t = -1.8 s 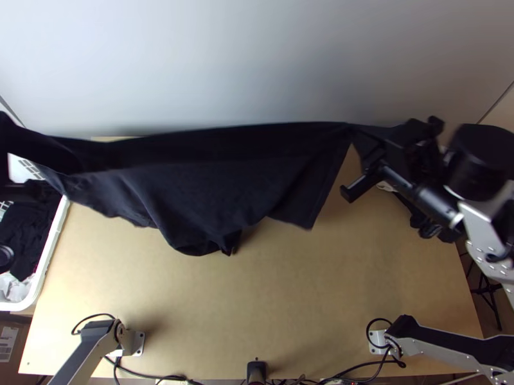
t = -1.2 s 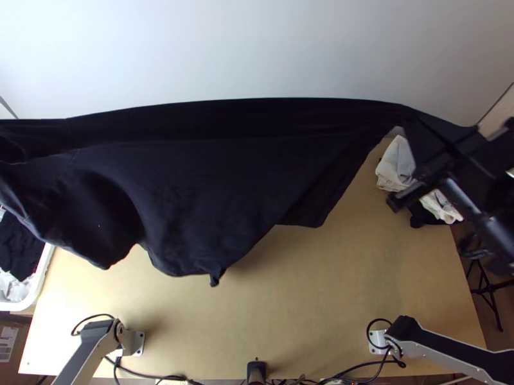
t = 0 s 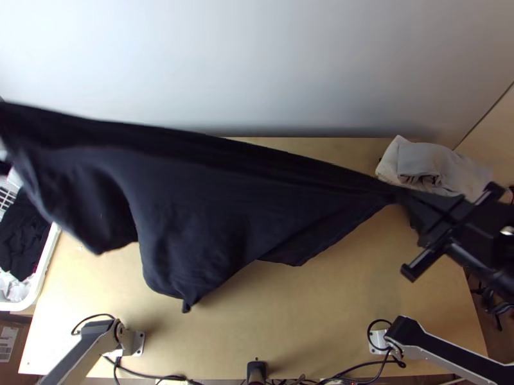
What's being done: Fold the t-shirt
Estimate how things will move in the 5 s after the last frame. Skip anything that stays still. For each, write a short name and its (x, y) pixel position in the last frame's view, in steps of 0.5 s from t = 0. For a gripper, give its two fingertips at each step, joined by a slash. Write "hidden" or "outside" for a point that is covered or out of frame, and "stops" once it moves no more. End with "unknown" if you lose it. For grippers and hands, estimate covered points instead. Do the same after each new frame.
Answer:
black t-shirt: (177, 197) (229, 201) (237, 188) (245, 180) (238, 190) (232, 206) (230, 208) (230, 208) (230, 208) (230, 207) (230, 204)
robot's left gripper: outside (130, 64)/(130, 64) (159, 61)/(159, 61) (148, 76)/(148, 76) (137, 110)/(137, 110) (146, 127)/(146, 127) (149, 129)/(149, 129) (148, 129)/(148, 129) (149, 132)/(149, 132) (144, 134)/(144, 134) (134, 144)/(134, 144)
robot's right gripper: (391, 187)/(392, 186) (346, 194)/(346, 193) (351, 157)/(352, 156) (348, 138)/(348, 138) (326, 144)/(327, 144) (301, 166)/(321, 159) (259, 192)/(280, 173) (211, 257)/(222, 229) (191, 275)/(199, 251) (202, 258)/(202, 258) (247, 235)/(247, 235)

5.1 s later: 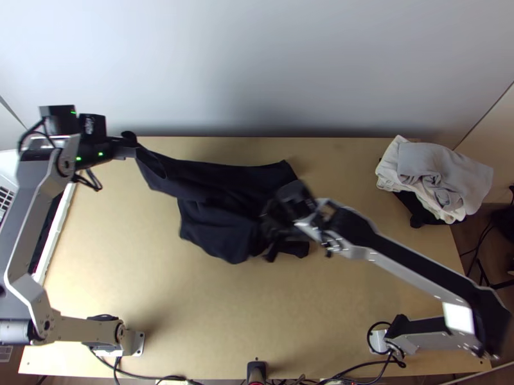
black t-shirt: (230, 203) (244, 218) (263, 232) (274, 241) (271, 241) (269, 241) (269, 241) (267, 238) (246, 222) (232, 217) (230, 224)
robot's left gripper: (130, 144)/(130, 144) (126, 188)/(126, 188) (150, 244)/(150, 244) (167, 238)/(185, 250) (203, 181)/(223, 191) (233, 176)/(251, 187) (249, 189)/(259, 196) (233, 180)/(233, 180) (163, 156)/(163, 156) (116, 190)/(116, 190) (120, 220)/(120, 220)
robot's right gripper: (258, 228)/(258, 228) (317, 217)/(317, 217) (363, 229)/(363, 229) (377, 241)/(377, 241) (370, 232)/(370, 232) (368, 229)/(368, 229) (367, 229)/(367, 229) (364, 223)/(365, 223) (357, 196)/(357, 196) (321, 170)/(321, 170) (292, 177)/(292, 177)

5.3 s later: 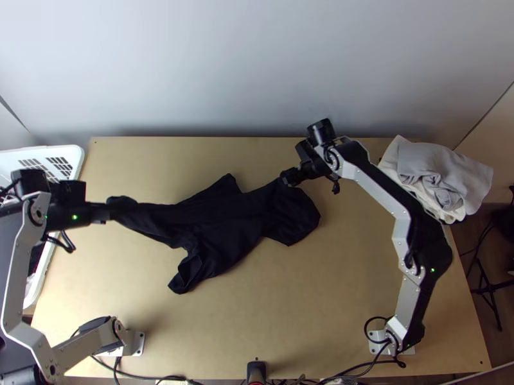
black t-shirt: (228, 225) (222, 221) (219, 219) (218, 219) (219, 216) (220, 209) (239, 208) (246, 222) (251, 231) stops
robot's left gripper: (119, 210)/(119, 210) (118, 182)/(118, 182) (119, 171)/(119, 171) (121, 175)/(121, 175) (121, 175)/(121, 175) (112, 178)/(112, 178) (132, 210)/(132, 210) (154, 238)/(160, 239) (166, 238)/(182, 241) (190, 233)/(207, 239) (186, 234)/(203, 243)
robot's right gripper: (284, 178)/(300, 171) (267, 186)/(290, 171) (237, 244)/(253, 219) (214, 272)/(224, 246) (213, 262)/(214, 260) (250, 228)/(250, 228) (296, 199)/(296, 199) (320, 217)/(320, 216) (322, 241)/(323, 241) (329, 245)/(329, 245) (332, 242)/(332, 242)

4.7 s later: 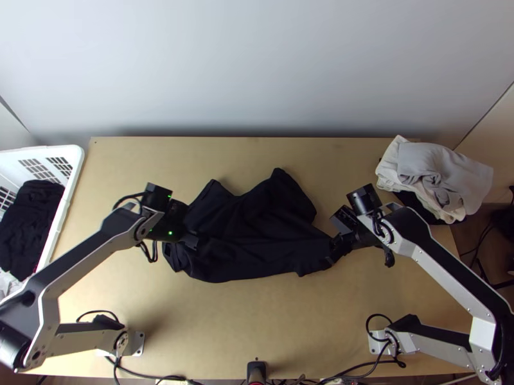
black t-shirt: (251, 233) (251, 233) (251, 232) (251, 231) (251, 229) (251, 229) (251, 229) (250, 227) (244, 217) (231, 200) (218, 182)
robot's left gripper: (192, 234)/(209, 242) (181, 236)/(197, 246) (182, 244)/(184, 245) (178, 231)/(178, 231) (174, 230)/(174, 230) (174, 231)/(174, 231) (173, 232)/(173, 232) (170, 231)/(170, 231) (157, 215)/(157, 215) (127, 186)/(127, 186) (70, 132)/(70, 132)
robot's right gripper: (331, 244)/(331, 244) (332, 242)/(332, 242) (333, 240)/(333, 240) (323, 248)/(342, 231) (310, 282)/(324, 254) (294, 294)/(302, 265) (294, 274)/(301, 256) (305, 258)/(305, 258) (315, 227)/(315, 226) (335, 200)/(336, 200) (362, 161)/(362, 161)

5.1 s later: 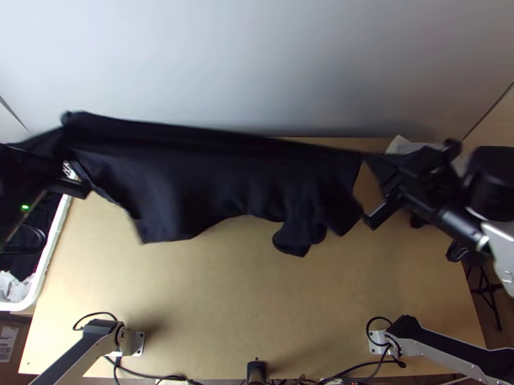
black t-shirt: (215, 178) (203, 166) (230, 196) (231, 245) (225, 229) (232, 217) (230, 210) (228, 205) (225, 206) (224, 201) (222, 196)
robot's left gripper: (55, 122)/(55, 122) outside outside outside (62, 179)/(62, 179) (119, 157)/(119, 157) (143, 146)/(143, 146) (147, 140)/(147, 140) (144, 141)/(144, 141) (145, 137)/(145, 137) (146, 127)/(146, 127)
robot's right gripper: (370, 150)/(371, 149) (427, 109)/(428, 109) outside (488, 179)/(488, 179) (384, 182)/(385, 182) (342, 149)/(343, 149) (322, 129)/(322, 129) (307, 123)/(307, 123) (295, 132)/(295, 132) (294, 125)/(294, 125) (290, 120)/(290, 119)

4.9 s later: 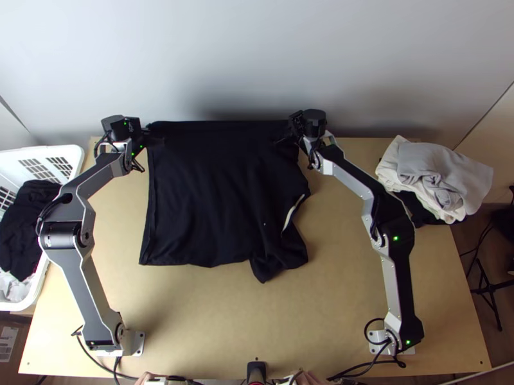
black t-shirt: (222, 195) (223, 201) (223, 208) (224, 213) (225, 216) stops
robot's left gripper: (146, 128)/(146, 128) (148, 138)/(148, 138) (147, 155)/(147, 155) (144, 169)/(144, 169) (145, 189)/(145, 189) (146, 202)/(157, 203) (138, 220)/(155, 223) (137, 246)/(154, 250) (144, 259)/(152, 261) (147, 257)/(147, 257) (144, 250)/(144, 250)
robot's right gripper: (291, 120)/(291, 120) (283, 129)/(283, 129) (284, 143)/(285, 143) (285, 171)/(285, 171) (281, 196)/(281, 196) (272, 217)/(289, 200) (286, 215)/(308, 196) (297, 236)/(319, 216) (291, 271)/(308, 246) (282, 283)/(295, 255) (282, 282)/(294, 255)

